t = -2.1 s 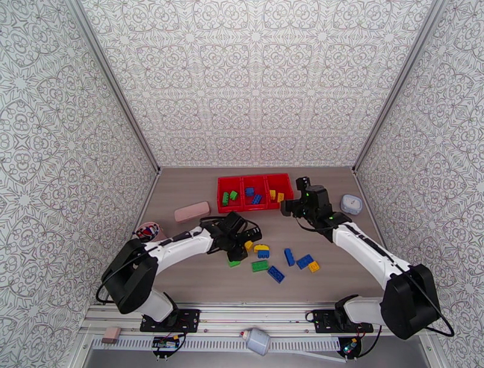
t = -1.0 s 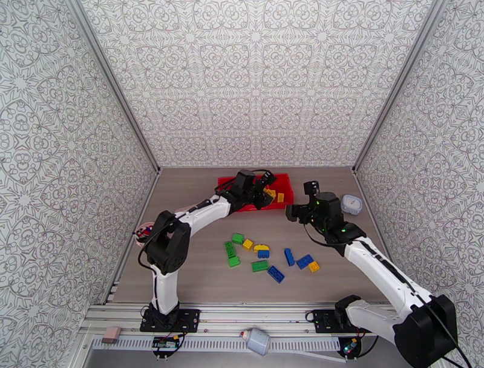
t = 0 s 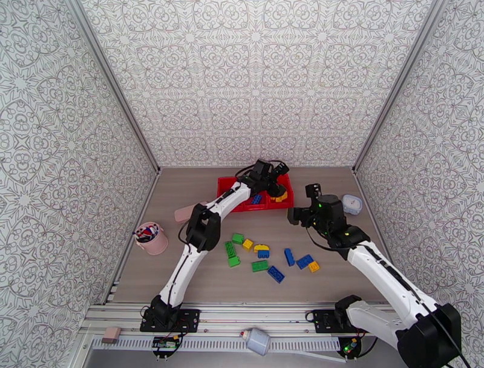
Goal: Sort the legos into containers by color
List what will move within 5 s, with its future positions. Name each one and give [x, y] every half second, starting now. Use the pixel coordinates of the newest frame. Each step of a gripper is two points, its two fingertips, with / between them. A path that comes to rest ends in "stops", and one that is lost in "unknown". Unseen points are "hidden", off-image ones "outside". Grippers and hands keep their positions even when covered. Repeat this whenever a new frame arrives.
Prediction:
left gripper: [284, 191]/[275, 180] [278, 193]/[261, 176] [264, 228]/[244, 210] [256, 258]/[237, 238] [256, 271]/[238, 250] [256, 272]/[238, 251] [256, 272]/[238, 251] [255, 270]/[237, 248] [250, 264]/[229, 245] [248, 260]/[227, 241] [246, 260]/[225, 241]
right gripper: [290, 216]/[315, 215] [293, 220]/[318, 219] [288, 232]/[312, 231] [279, 251]/[300, 248] [280, 260]/[296, 257] [283, 260]/[293, 257] [283, 259]/[293, 256] [277, 245]/[287, 243] [263, 215]/[272, 213] [253, 194]/[263, 193] [252, 191]/[263, 190]

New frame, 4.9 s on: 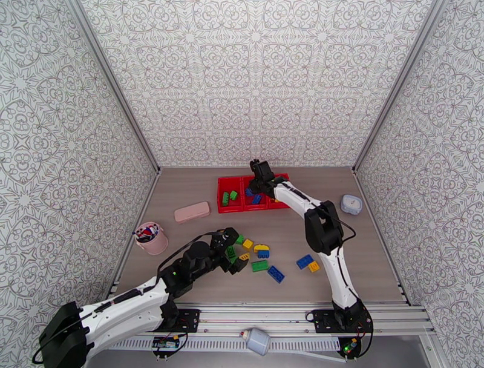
long blue brick: [305, 262] [305, 262] [305, 262] [305, 262] [304, 262] [303, 263] [301, 264] [299, 259] [293, 242] hidden hidden
left gripper: [247, 260]/[225, 241] [245, 261]/[224, 242] [245, 264]/[226, 244] [247, 267]/[229, 246] [248, 269]/[230, 248] [248, 270]/[230, 249] [248, 270]/[230, 249] [249, 270]/[230, 249] [248, 267]/[229, 246] [245, 262]/[226, 243] [244, 259]/[223, 240]
right gripper: [251, 191]/[261, 189] [255, 194]/[273, 192] [267, 214]/[288, 211] [285, 245]/[305, 240] [288, 257]/[309, 252] [288, 261]/[308, 257] [288, 263]/[307, 259] [290, 259]/[306, 255] [280, 239]/[296, 236] [257, 210]/[271, 208] [247, 193]/[261, 191]

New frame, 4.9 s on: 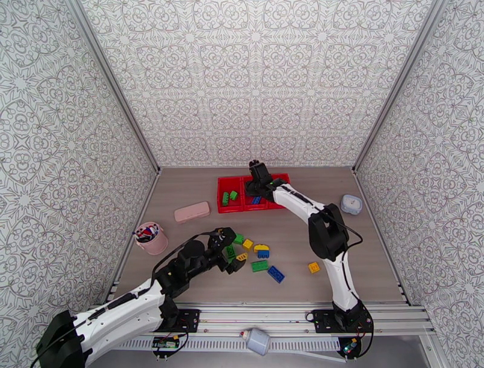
long green brick: [230, 249] [230, 249] [230, 249] [230, 249] [230, 249] hidden hidden hidden hidden [232, 197] [232, 200]
left gripper: [244, 260]/[223, 241] [240, 251]/[217, 239] [233, 242]/[209, 239] [233, 246]/[214, 244] [237, 252]/[222, 251] [236, 253]/[224, 253] [234, 253]/[225, 252] [234, 243]/[225, 242] [236, 213]/[227, 212] [237, 198]/[228, 197] [237, 196]/[224, 195]
right gripper: [247, 194]/[261, 192] [247, 192]/[263, 190] [252, 199]/[272, 196] [261, 209]/[283, 205] [263, 214]/[286, 210] [263, 215]/[286, 211] [263, 215]/[285, 211] [261, 216]/[284, 212] [260, 218]/[282, 214] [260, 219]/[283, 216] [260, 224]/[281, 217]

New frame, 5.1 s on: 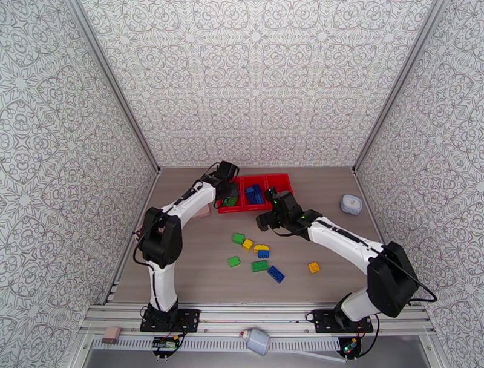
small green brick: [238, 239] hidden hidden hidden hidden hidden hidden hidden hidden hidden [228, 189]
left gripper: [237, 196]/[222, 195] [216, 200]/[198, 199] [203, 208]/[182, 207] [203, 209]/[183, 207] [205, 211]/[185, 210] [213, 223]/[190, 222] [219, 230]/[196, 229] [224, 234]/[201, 233] [231, 243]/[210, 242] [238, 253]/[218, 252] [242, 261]/[226, 260]
right gripper: [259, 225]/[281, 217] [242, 239]/[259, 229] [233, 248]/[244, 235] [234, 245]/[241, 235] [234, 242]/[240, 234] [235, 218]/[243, 212] [232, 199]/[242, 194] [227, 188]/[242, 184] [234, 195]/[251, 189] [241, 201]/[260, 195] [246, 206]/[267, 199]

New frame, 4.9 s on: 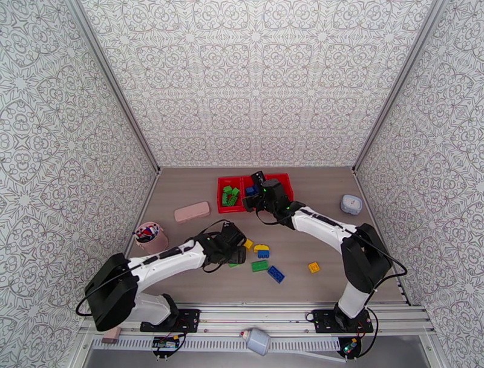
small green brick: [234, 261] hidden hidden hidden hidden hidden hidden hidden hidden hidden [232, 194]
left gripper: [243, 260]/[225, 260] [241, 262]/[226, 261] [239, 263]/[227, 262] [237, 264]/[228, 263] [236, 261]/[227, 260] [233, 230]/[224, 229] [235, 201]/[226, 200] [237, 194]/[226, 193] [237, 200]/[220, 196] [235, 229]/[217, 217] [233, 257]/[214, 237]
right gripper: [246, 206]/[267, 199] [247, 207]/[268, 201] [249, 208]/[270, 202] [250, 210]/[271, 204] [251, 210]/[273, 205] [258, 214]/[281, 210] [259, 217]/[283, 212] [261, 220]/[285, 215] [263, 227]/[284, 220] [259, 238]/[278, 228] [256, 249]/[271, 236]

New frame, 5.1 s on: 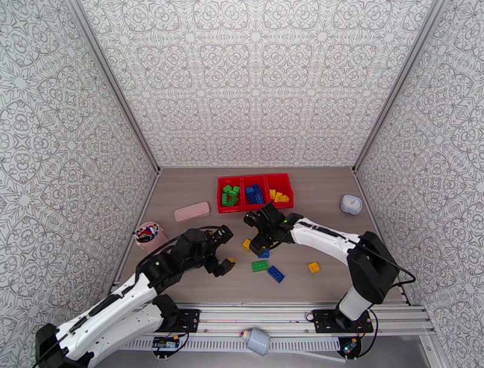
rounded yellow brick: [262, 248] [262, 248] hidden hidden hidden hidden hidden hidden [278, 193] stops
left gripper: [233, 263]/[213, 241] [234, 270]/[216, 247] [234, 269]/[216, 246] [235, 269]/[217, 246] [240, 264]/[221, 242] [250, 251]/[229, 231] [251, 251]/[230, 231] [250, 248]/[228, 228] [250, 244]/[226, 224] [252, 247]/[229, 226] [253, 254]/[233, 232]
right gripper: [256, 251]/[269, 238] [256, 252]/[267, 242] [259, 250]/[265, 244] [259, 248]/[265, 242] [262, 241]/[268, 235] [279, 213]/[286, 210] [278, 199]/[285, 196] [277, 189]/[288, 188] [280, 196]/[299, 195] [290, 220]/[312, 220] [299, 251]/[320, 252]

